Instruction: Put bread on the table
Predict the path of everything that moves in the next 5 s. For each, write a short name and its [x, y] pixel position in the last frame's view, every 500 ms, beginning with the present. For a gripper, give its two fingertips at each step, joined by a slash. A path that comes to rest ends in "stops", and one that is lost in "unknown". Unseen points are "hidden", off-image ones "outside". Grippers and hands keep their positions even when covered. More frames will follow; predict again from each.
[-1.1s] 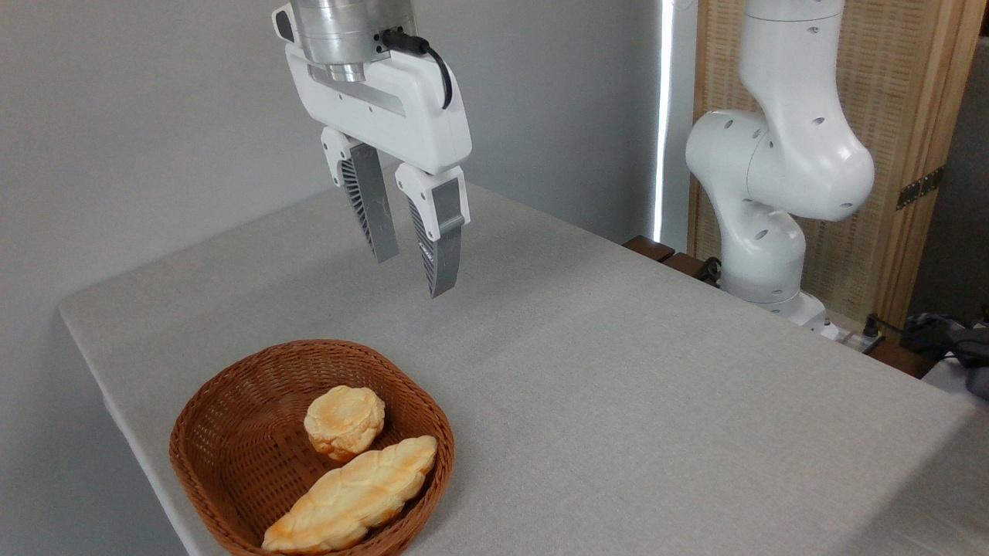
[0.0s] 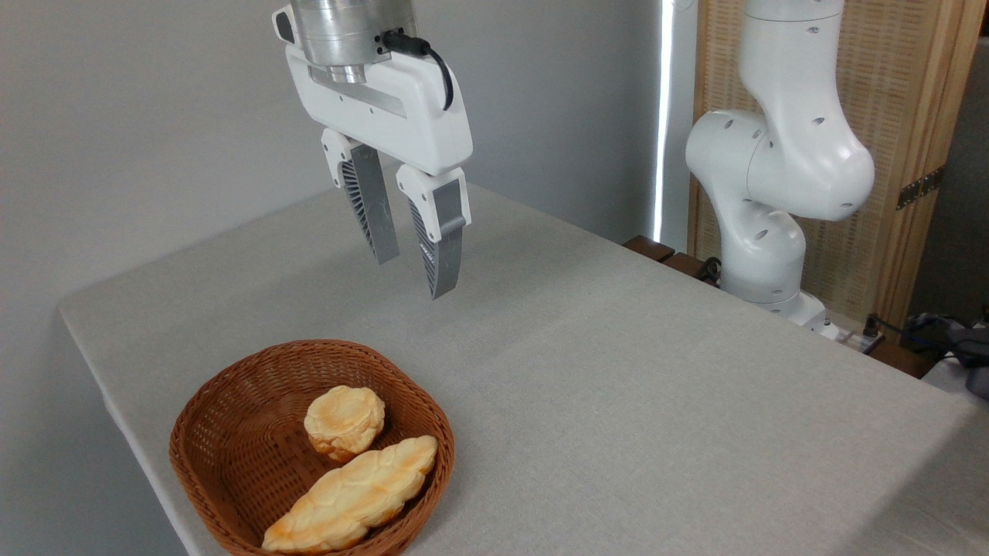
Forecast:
small round bread bun: [345, 422] [345, 422] [345, 422] [345, 422] [345, 422] [345, 422] [341, 418] [338, 415] [357, 371] [381, 318] [406, 265]
white gripper with gray fingers: [388, 259]/[443, 295] [388, 259]/[443, 295] [369, 273]/[422, 311] [338, 297]/[389, 337] [306, 363]/[346, 408] [320, 380]/[357, 425] [320, 389]/[353, 432] [320, 398]/[350, 439] [339, 357]/[367, 393] [363, 304]/[390, 334] [386, 250]/[413, 274]

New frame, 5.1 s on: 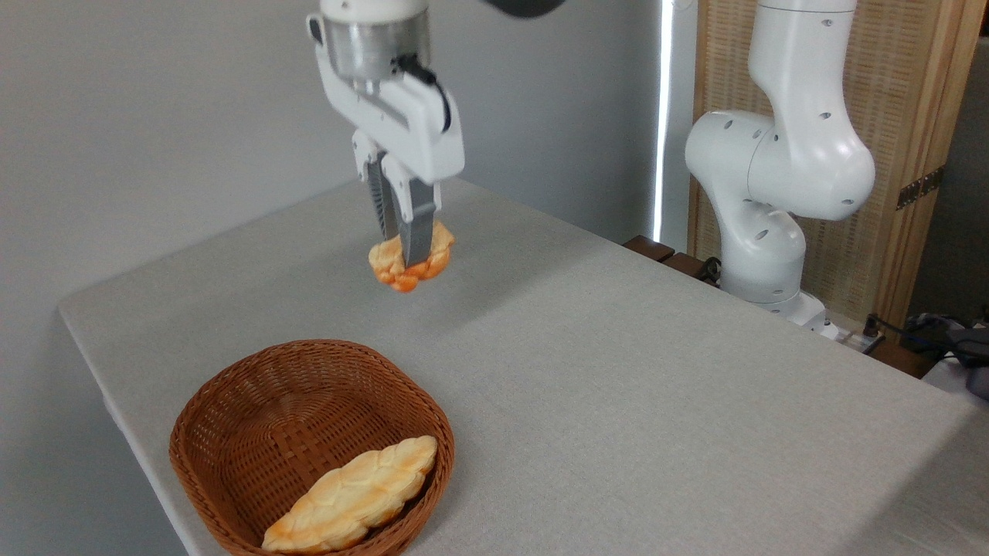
small round bread bun: [411, 255] [413, 236] [414, 218] [420, 235] [436, 280] [433, 310] [430, 340] stops
white gripper with gray fingers: [391, 239]/[417, 263] [393, 220]/[420, 244] [396, 201]/[422, 226] [395, 199]/[426, 227] [397, 195]/[436, 229] [396, 192]/[435, 228] [394, 190]/[434, 227] [370, 194]/[414, 230] [343, 212]/[390, 247] [340, 225]/[390, 261] [353, 235]/[406, 271]

